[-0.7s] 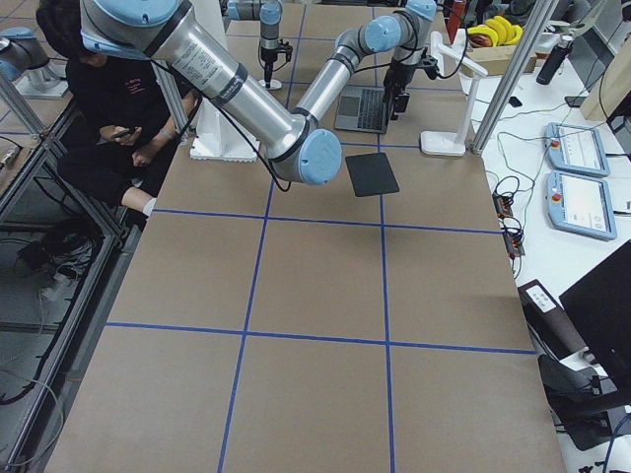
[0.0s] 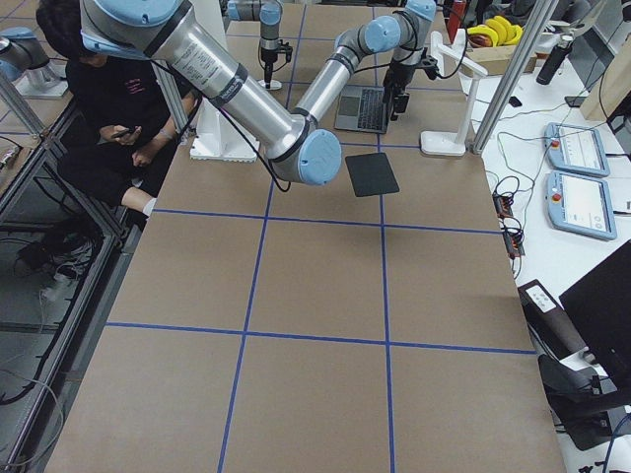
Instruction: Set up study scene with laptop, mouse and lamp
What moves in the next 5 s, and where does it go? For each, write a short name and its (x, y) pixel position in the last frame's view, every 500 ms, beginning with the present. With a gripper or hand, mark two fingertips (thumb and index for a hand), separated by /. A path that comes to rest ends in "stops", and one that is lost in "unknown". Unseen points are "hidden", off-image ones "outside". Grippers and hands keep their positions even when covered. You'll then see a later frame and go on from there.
white computer mouse: (269, 85) (275, 82) (282, 80) (304, 88) (323, 100) (341, 112) (353, 129) (358, 142) (362, 153) (365, 161) hidden
hand on the left: (127, 129)/(140, 128) (129, 135)/(134, 137) (131, 141)/(129, 146) (130, 141)/(129, 147) (131, 141)/(129, 147) (132, 141)/(128, 147) (132, 141)/(128, 147) (132, 141)/(128, 147) (132, 141)/(129, 147) (132, 141)/(129, 147) outside
robot's left gripper: (269, 81)/(268, 88) (270, 80)/(269, 87) (287, 76)/(286, 82) (309, 86)/(307, 93) (327, 92)/(326, 100) (341, 108)/(341, 116) (351, 126)/(351, 135) (359, 139)/(359, 148) (363, 146)/(364, 154) (364, 144)/(365, 154) (361, 117)/(360, 130)
robot's right gripper: (385, 105)/(393, 121) (385, 105)/(393, 121) (384, 107)/(392, 123) (383, 115)/(391, 131) (383, 118)/(392, 134) (390, 122)/(399, 139) (395, 126)/(404, 143) (401, 140)/(410, 158) (404, 160)/(416, 180) (395, 180)/(408, 201) (397, 203)/(406, 228)

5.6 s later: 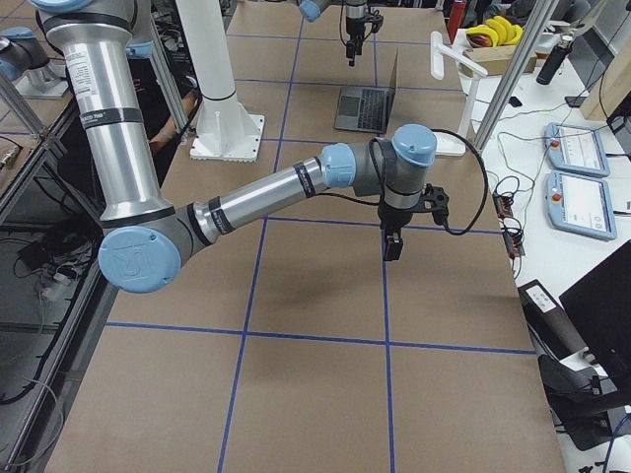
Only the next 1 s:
robot's left gripper: (358, 56)/(352, 66) (378, 5)/(370, 13) outside
robot's right gripper: (384, 230)/(387, 259) (375, 253)/(375, 283) (365, 272)/(361, 304)

